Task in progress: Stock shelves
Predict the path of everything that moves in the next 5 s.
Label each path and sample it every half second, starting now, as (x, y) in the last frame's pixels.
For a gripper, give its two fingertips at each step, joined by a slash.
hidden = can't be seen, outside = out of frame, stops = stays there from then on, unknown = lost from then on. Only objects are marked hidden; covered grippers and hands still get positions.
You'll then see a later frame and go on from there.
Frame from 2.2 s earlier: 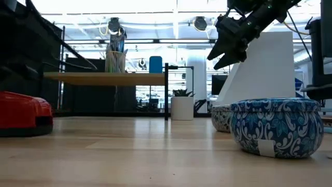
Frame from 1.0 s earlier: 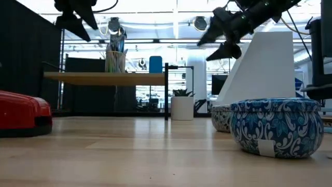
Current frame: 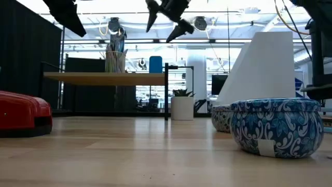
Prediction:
left gripper: (86, 34)/(83, 37) (87, 34)/(84, 36) (87, 34)/(84, 36) (87, 34)/(84, 36) (87, 34)/(84, 36) (87, 34)/(84, 36) (87, 33)/(84, 36) (87, 33)/(85, 36) (91, 31)/(87, 36) (111, 36)/(107, 43) (130, 51)/(124, 57)
right gripper: (147, 32)/(167, 42) (144, 53)/(165, 60) (142, 63)/(163, 67) (144, 65)/(161, 69) (147, 65)/(158, 69) (147, 62)/(162, 67) (147, 59)/(162, 64) (146, 57)/(161, 61) (148, 54)/(161, 59) (158, 57)/(166, 64) (160, 62)/(166, 68)

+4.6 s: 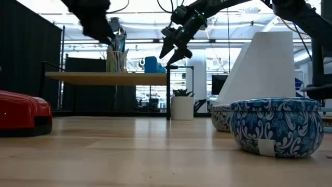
blue tape dispenser: (154, 65) (154, 65) (150, 65) (147, 65) (143, 65) (142, 65) (142, 65) (142, 65) (142, 65) (127, 59) (103, 50)
left gripper: (116, 38)/(112, 45) (134, 55)/(128, 60) (133, 59)/(126, 62) (132, 63)/(124, 64) (131, 66)/(122, 65) (125, 57)/(117, 57) (122, 57)/(114, 57) (120, 58)/(113, 57) (120, 55)/(113, 54) (113, 42)/(106, 43) (100, 24)/(93, 27)
right gripper: (160, 58)/(167, 65) (160, 63)/(165, 69) (158, 62)/(164, 68) (156, 60)/(162, 68) (154, 59)/(160, 68) (156, 59)/(160, 64) (151, 59)/(154, 63) (148, 64)/(151, 66) (148, 68)/(151, 70) (135, 61)/(137, 63) (111, 50)/(114, 53)

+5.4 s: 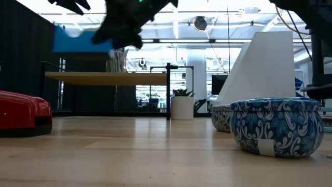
blue tape dispenser: (83, 42) (56, 75) (29, 109) stops
blue wrapped toothbrush: (120, 51) (120, 51) (120, 51) (120, 51) (120, 51) (120, 51) (120, 51) (120, 49) (125, 35) (142, 21) (156, 58)
left gripper: (90, 9)/(83, 15) (90, 8)/(83, 14) (90, 7)/(83, 12) (90, 6)/(83, 12) (90, 5)/(83, 10) stops
right gripper: (92, 41)/(95, 44) (64, 70)/(72, 74) (35, 99)/(48, 103) (87, 55)/(99, 60) (127, 23)/(138, 29) (116, 38)/(127, 44) (115, 40)/(122, 45) (116, 37)/(120, 40) (123, 21)/(125, 23) (137, 5)/(139, 7) (141, 39)/(143, 41)

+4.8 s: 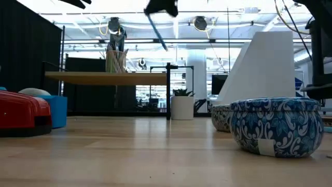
blue wrapped toothbrush: (156, 30) (157, 101) (155, 105) (154, 122) stops
pale wrapped pen: (119, 60) (119, 60) (119, 60) (119, 60) (119, 60) (119, 60) (119, 60) (119, 60) (119, 57) (118, 54) (119, 38)
right gripper: (144, 11)/(146, 14) (137, 80)/(139, 82) (131, 92)/(133, 94) (128, 82)/(133, 86) (125, 71)/(131, 76) (122, 61)/(130, 66) (120, 50)/(128, 56) (122, 49)/(126, 53) (122, 45)/(125, 48) (122, 40)/(124, 42) (124, 22)/(125, 24)

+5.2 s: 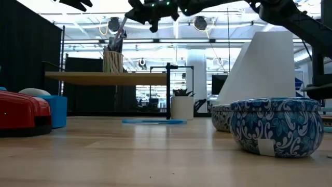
pale wrapped pen: (119, 31) (136, 19) (154, 51) (157, 82) (160, 110) (165, 117) (167, 119) stops
left gripper: (92, 6)/(87, 11) (92, 6)/(87, 11) (92, 6)/(87, 11) (92, 7)/(87, 11) (92, 7)/(87, 11) (93, 7)/(87, 12) (93, 7)/(87, 12) (93, 7)/(87, 12) (97, 11)/(90, 16) (109, 22)/(99, 28) (113, 34)/(102, 39)
right gripper: (125, 15)/(126, 17) (137, 2)/(139, 4) (140, 29)/(142, 31) (136, 63)/(138, 66) (135, 93)/(138, 96) (125, 64)/(131, 71) (114, 32)/(124, 40) (114, 22)/(125, 27) (127, 29)/(136, 33) (143, 36)/(150, 40) (151, 41)/(156, 44)

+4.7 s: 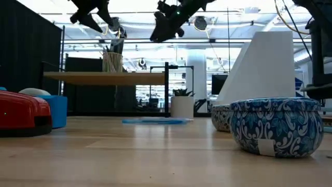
left gripper: (113, 26)/(102, 32) (113, 39)/(101, 44) (112, 48)/(102, 52) (112, 51)/(106, 54) (111, 50)/(107, 51) (110, 38)/(107, 39) (116, 31)/(113, 32) (116, 42)/(112, 47) (115, 49)/(111, 53) stops
right gripper: (150, 39)/(155, 43) (151, 42)/(156, 46) (152, 44)/(157, 48) stops

